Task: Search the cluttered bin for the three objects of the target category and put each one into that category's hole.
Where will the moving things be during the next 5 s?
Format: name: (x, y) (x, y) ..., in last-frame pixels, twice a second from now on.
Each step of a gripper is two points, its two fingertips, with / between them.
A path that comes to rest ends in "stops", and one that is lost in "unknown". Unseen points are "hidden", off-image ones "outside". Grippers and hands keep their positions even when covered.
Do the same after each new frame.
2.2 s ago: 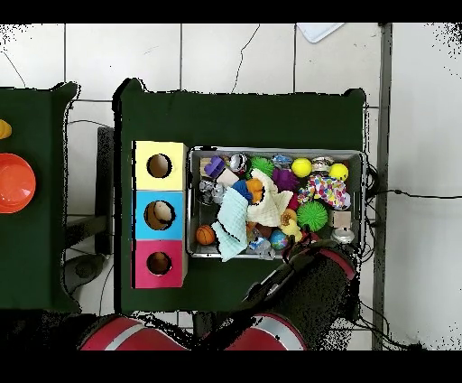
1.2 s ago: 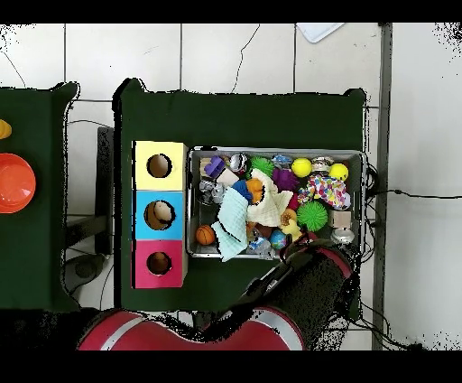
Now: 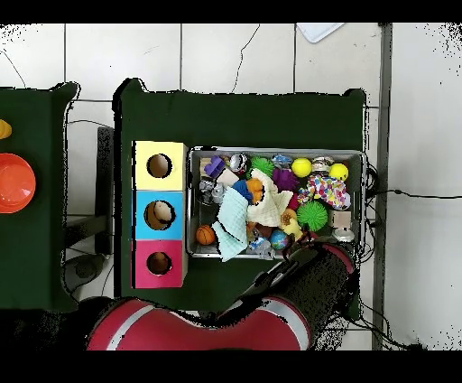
gripper: (297, 232)/(307, 224) (298, 230)/(308, 222) (294, 228)/(304, 220) (290, 227)/(299, 218) (293, 222)/(298, 217) (296, 213)/(296, 213) (292, 215)/(300, 207) (287, 217)/(296, 208) (286, 221)/(293, 211) (288, 224)/(295, 213) (292, 224)/(300, 214)

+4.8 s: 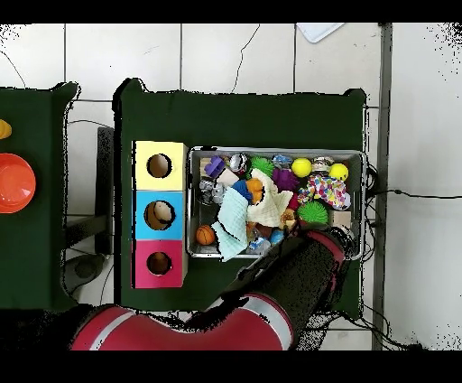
gripper: (289, 224)/(297, 214) (295, 224)/(303, 214) (302, 222)/(311, 212) (304, 218)/(313, 210) (302, 218)/(311, 209) (300, 219)/(308, 210) (298, 221)/(304, 211) (298, 222)/(304, 212) (300, 228)/(305, 217) (299, 232)/(304, 221) (298, 233)/(304, 222)

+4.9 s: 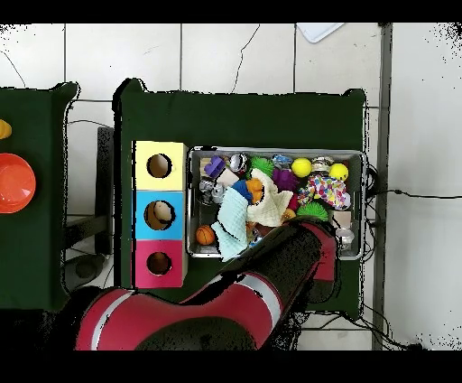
small yellow toy animal: (292, 223) (292, 223) (293, 224) (295, 226) (294, 226) (286, 225) (270, 227) (251, 233) (209, 246) (173, 258) (167, 265)
gripper: (298, 233)/(304, 222) (297, 233)/(303, 222) (296, 233)/(302, 222) (295, 231)/(298, 225) (295, 228)/(296, 228) (290, 231)/(290, 231) (272, 235)/(272, 234) (246, 240)/(246, 239) (206, 248)/(206, 247) (166, 259)/(166, 259) (163, 265)/(164, 264)

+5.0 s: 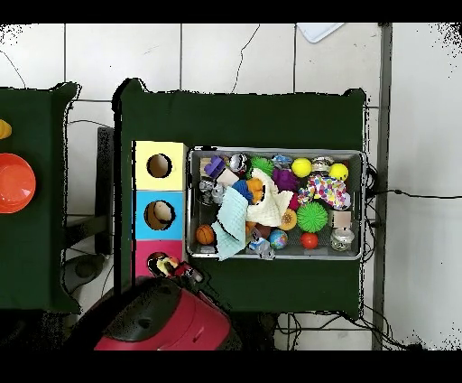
small yellow toy animal: (167, 266) (177, 268) (174, 267) (165, 266) (161, 265) stops
gripper: (166, 265)/(166, 265) (180, 268)/(180, 267) (174, 266)/(175, 265) (164, 266)/(164, 266) (159, 264)/(160, 264) (151, 263)/(161, 258) (145, 265)/(159, 256) (144, 269)/(158, 260) (170, 264)/(183, 257) (185, 265)/(200, 260) (198, 268)/(214, 264)

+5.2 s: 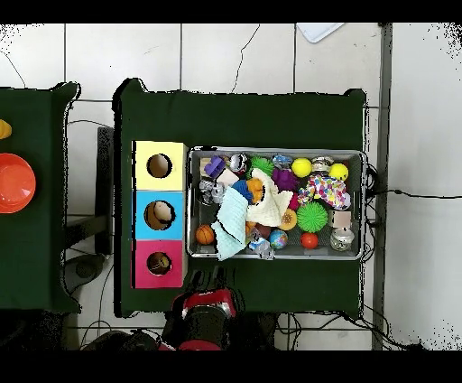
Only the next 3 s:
gripper: (207, 270)/(224, 266) (218, 271)/(235, 268) (224, 270)/(241, 268) (231, 269)/(249, 267) (236, 267)/(254, 266) (244, 264)/(263, 264) (290, 242)/(305, 247)

